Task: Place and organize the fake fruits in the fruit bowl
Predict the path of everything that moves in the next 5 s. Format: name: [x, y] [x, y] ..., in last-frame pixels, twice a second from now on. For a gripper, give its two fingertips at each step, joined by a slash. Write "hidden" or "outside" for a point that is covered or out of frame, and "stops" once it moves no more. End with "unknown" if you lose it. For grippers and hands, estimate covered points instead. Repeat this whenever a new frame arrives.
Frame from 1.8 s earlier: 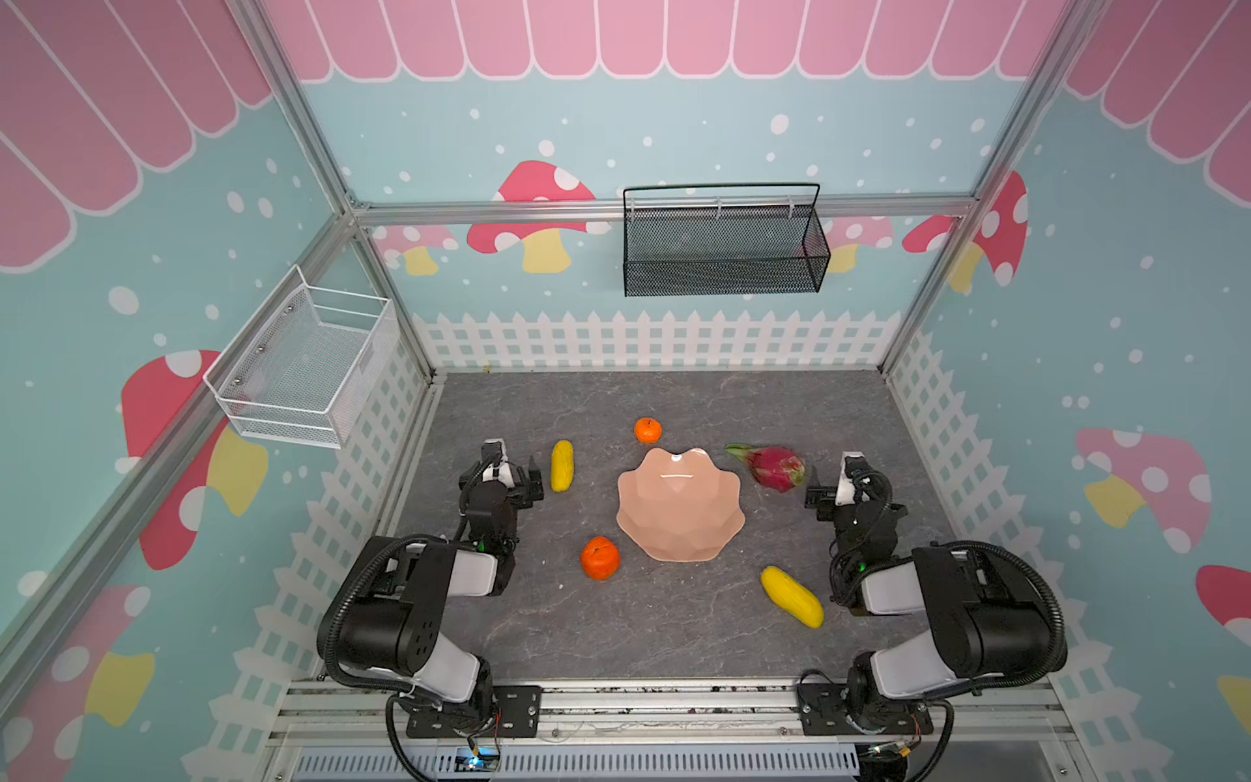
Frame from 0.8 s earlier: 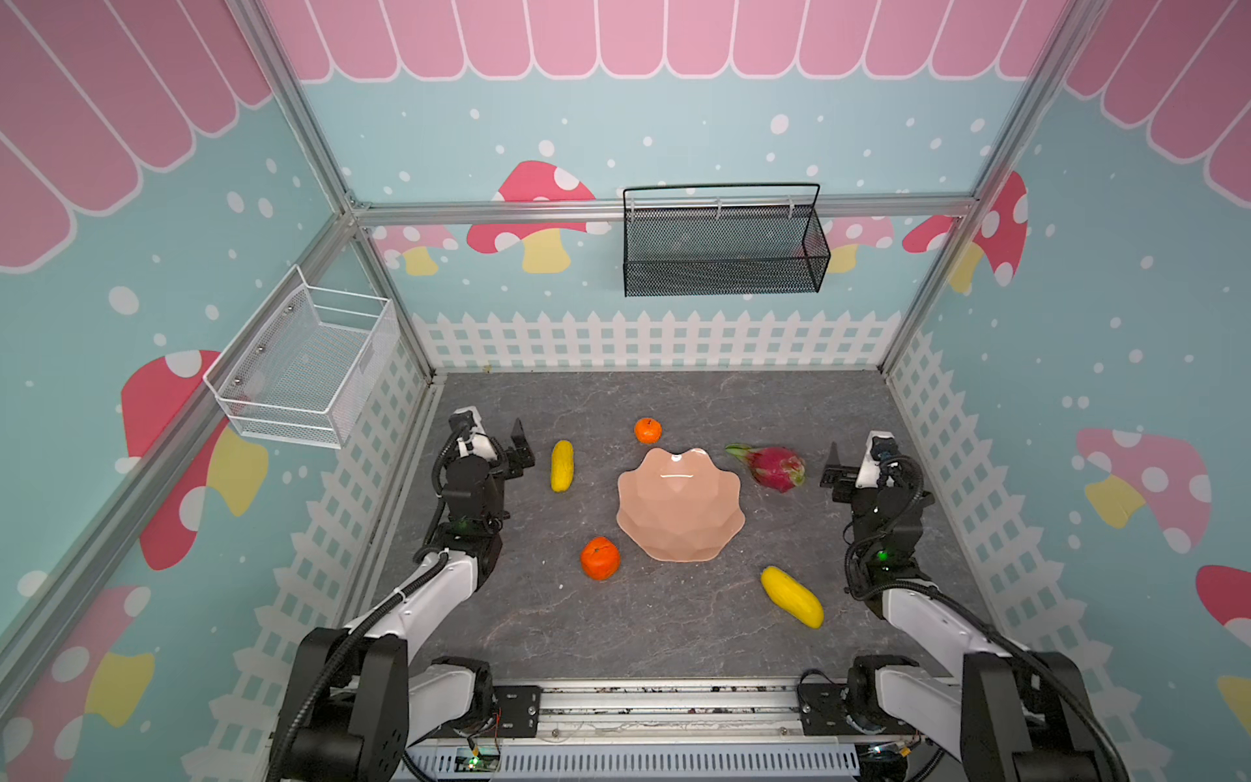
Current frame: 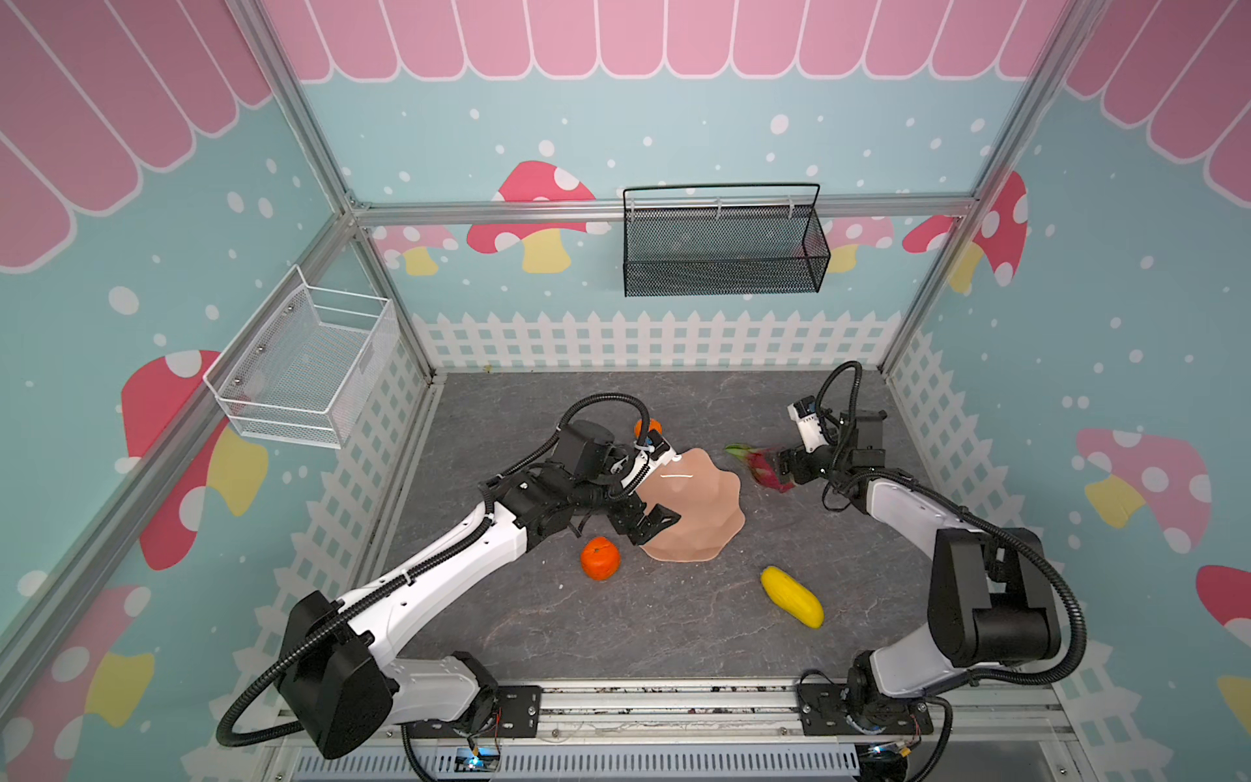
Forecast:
pink dragon fruit: [772, 465] [772, 465] [768, 436] [711, 479] [682, 501] [677, 503] [676, 502] [677, 505] stops
large orange: [600, 557] [600, 557] [600, 557] [600, 557] [600, 557] [600, 557] [600, 557] [600, 557] [600, 557] [598, 556] [600, 529]
robot's left gripper: [648, 476]/[676, 518] [649, 478]/[676, 521] [638, 470]/[668, 511] [590, 451]/[630, 481] [576, 476]/[619, 501] [563, 492]/[608, 510] [573, 547]/[617, 562] [572, 549]/[617, 563] [574, 548]/[619, 562] [576, 552]/[613, 563] [583, 550]/[605, 556]
robot's right gripper: [765, 453]/[802, 442] [763, 472]/[793, 465] [763, 447]/[790, 440] [698, 501]/[719, 485] [683, 525]/[702, 508] [679, 524]/[701, 506] [675, 519]/[700, 496] [676, 525]/[702, 500] [673, 520]/[702, 493] [674, 505]/[702, 473] [675, 565]/[694, 527]

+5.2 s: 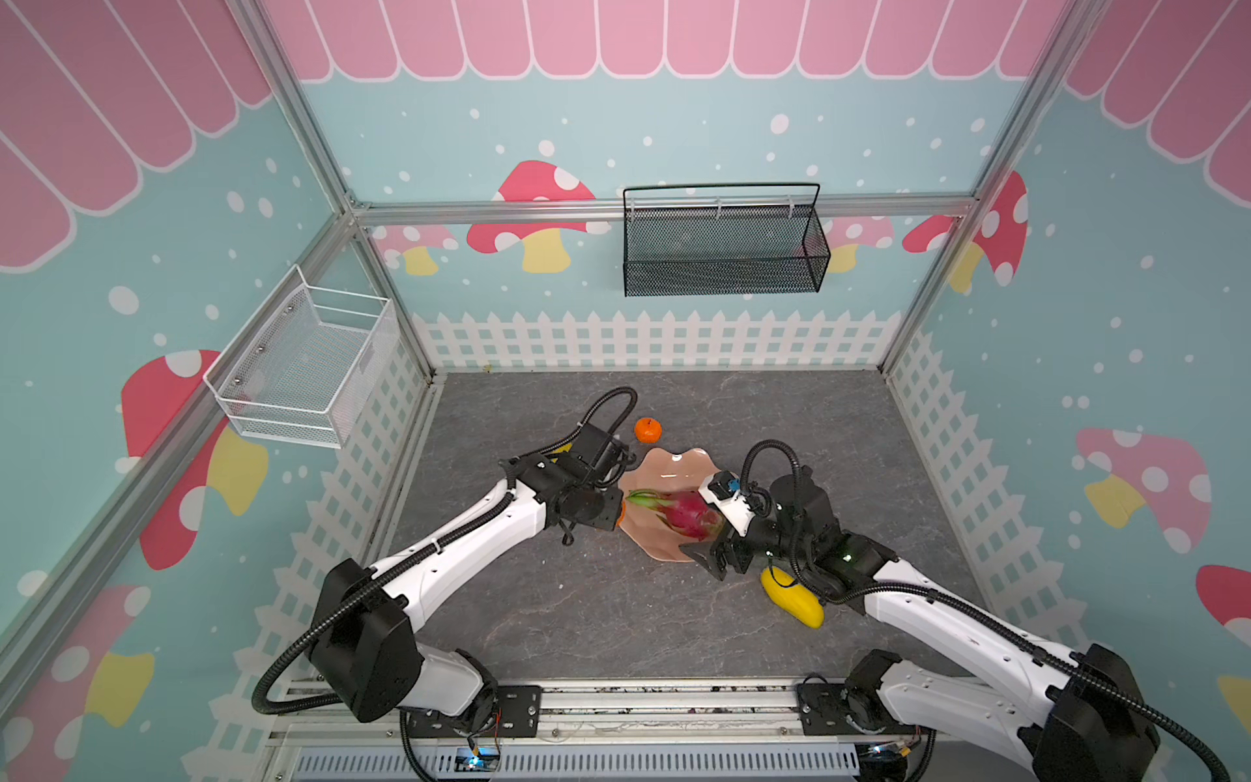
large orange: [604, 506] hidden hidden hidden hidden hidden [667, 475] stops
yellow mango: [561, 465] [561, 465] [561, 465] [561, 465] [561, 465] [561, 465] [561, 465] [565, 467] [594, 485] [624, 513] [638, 518]
robot's left gripper: [591, 505]/[615, 511] [642, 460]/[664, 467] [658, 467]/[678, 475] [655, 469]/[681, 480] [652, 468]/[683, 481] [592, 440]/[627, 444] [548, 462]/[578, 459] [552, 469]/[571, 467] [591, 482]/[611, 480] [624, 510]/[645, 506] [634, 515]/[656, 510]
robot's right gripper: [681, 546]/[707, 510] [703, 515]/[742, 496] [716, 506]/[756, 492] [717, 508]/[757, 495] [717, 508]/[757, 495] [698, 524]/[732, 502] [660, 529]/[687, 499] [674, 535]/[704, 507] [704, 543]/[739, 526] [713, 554]/[748, 540] [714, 557]/[749, 543]

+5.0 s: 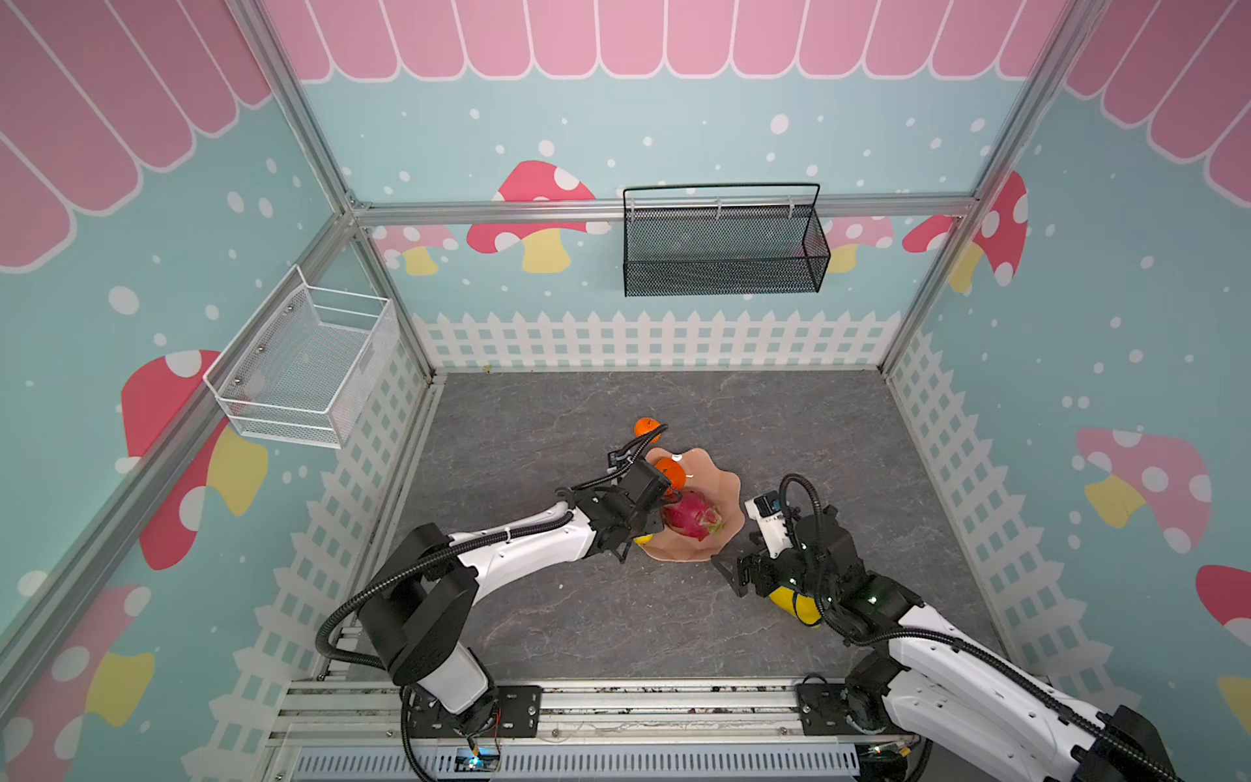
yellow mango: [792, 596] [792, 596] [792, 596] [792, 596] [792, 596] [775, 532] [733, 463] [719, 465] [711, 485] stops
robot's left gripper: [633, 515]/[655, 511] [633, 514]/[663, 508] [603, 493]/[654, 497] [602, 502]/[642, 516] [611, 505]/[648, 522] [606, 502]/[643, 517] [597, 485]/[638, 496] [586, 482]/[630, 491] [586, 482]/[631, 491] [585, 472]/[630, 479] [617, 424]/[656, 428]
robot's right gripper: [714, 557]/[749, 543] [721, 555]/[760, 547] [742, 526]/[785, 509] [761, 576]/[782, 532] [775, 615]/[789, 583] [772, 571]/[780, 554] [717, 467]/[728, 456] [703, 470]/[716, 459] [695, 486]/[710, 473] [690, 470]/[719, 445] [675, 506]/[706, 471]

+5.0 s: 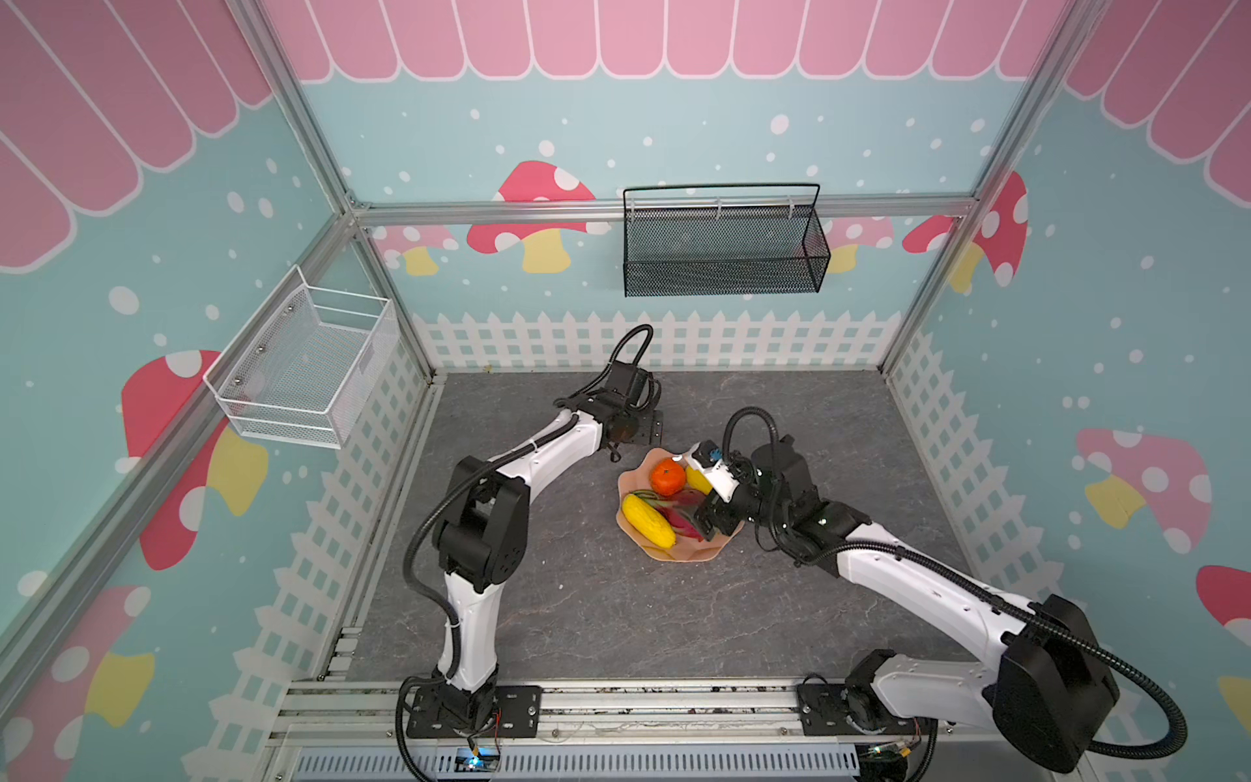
small orange: hidden [647, 430] hidden hidden hidden hidden hidden hidden [637, 481] stops
robot's left gripper: [617, 424]/[656, 428] [630, 419]/[666, 425] [632, 426]/[656, 431] [608, 425]/[631, 427] [624, 466]/[647, 469] [630, 478]/[655, 483] [624, 479]/[659, 487] [615, 467]/[656, 477] [485, 470]/[537, 462] [464, 492]/[513, 479] [468, 471]/[516, 461]
robot's right gripper: [675, 506]/[706, 472] [683, 515]/[717, 484] [691, 507]/[726, 475] [696, 521]/[729, 490] [693, 544]/[721, 511] [696, 546]/[724, 513] [695, 549]/[722, 516] [703, 533]/[736, 505] [802, 480]/[848, 487] [821, 477]/[868, 483] [807, 471]/[853, 469]

